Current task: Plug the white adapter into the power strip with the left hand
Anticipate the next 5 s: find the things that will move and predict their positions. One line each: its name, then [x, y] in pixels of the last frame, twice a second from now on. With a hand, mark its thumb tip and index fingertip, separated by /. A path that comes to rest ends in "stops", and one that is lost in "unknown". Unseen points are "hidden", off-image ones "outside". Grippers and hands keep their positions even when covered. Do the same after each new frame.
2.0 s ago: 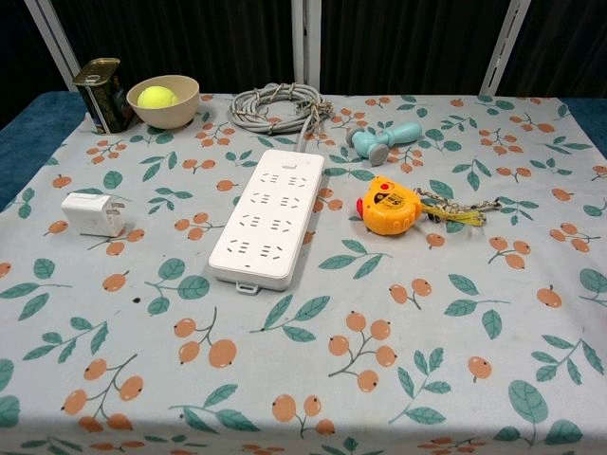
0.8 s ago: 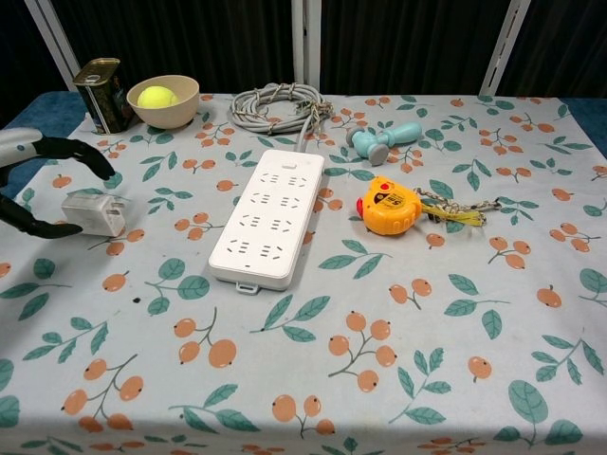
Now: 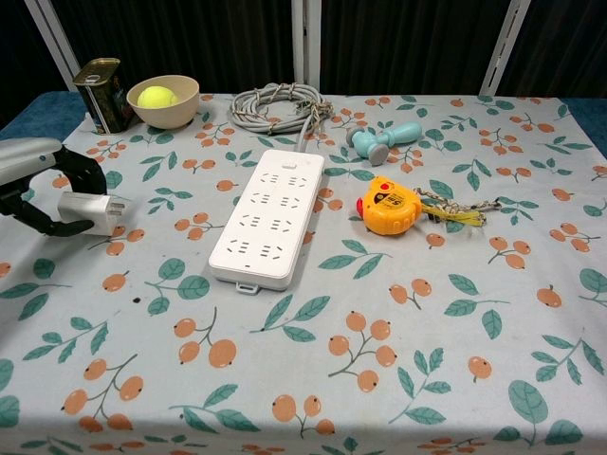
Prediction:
white adapter: [89, 213] [117, 212] [125, 215] [125, 215] [125, 211] [178, 171] [228, 177] [241, 188] [240, 195] stops
five-fingered robot hand: [92, 224]/[101, 196] [115, 229]/[139, 202] [115, 225]/[149, 186] [119, 226]/[137, 195] [124, 221]/[129, 192] [175, 181]/[188, 148] [224, 187]/[242, 157] [238, 197]/[255, 169] [239, 203]/[255, 174] [237, 202]/[252, 174] [235, 205]/[251, 178]

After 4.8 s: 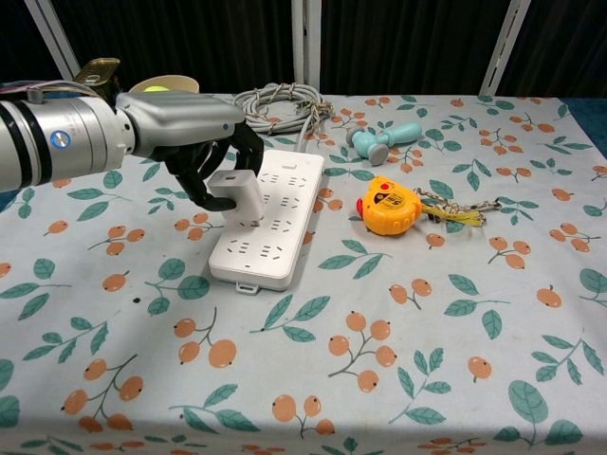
white adapter: [236, 196] [236, 198] [239, 199] [244, 199] [244, 201] [243, 201] [243, 201] [243, 201] [243, 201] [246, 200] [252, 201]
white power strip: [267, 219] [269, 219] [274, 219] [279, 218] stops
five-fingered robot hand: [235, 204]/[251, 176] [234, 208]/[251, 181] [237, 210]/[256, 184] [240, 217]/[270, 183] [237, 224]/[284, 171] [252, 186]/[290, 140] [285, 113]/[290, 107] [305, 86]/[295, 107] [312, 99]/[303, 121] [307, 104]/[299, 127] [328, 107]/[318, 130]

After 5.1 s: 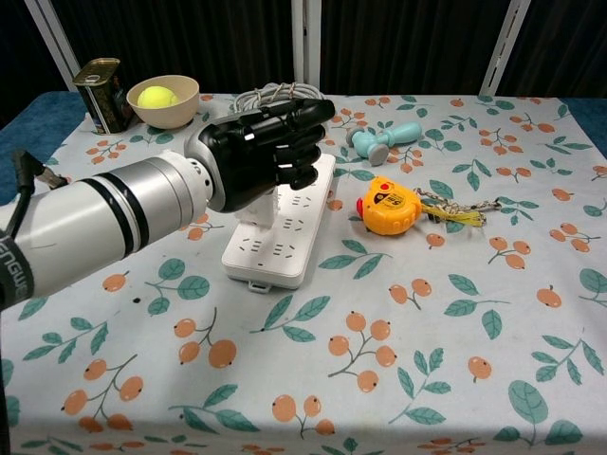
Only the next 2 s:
robot's left hand: [314, 119] [313, 126] [306, 105] outside [11, 53]

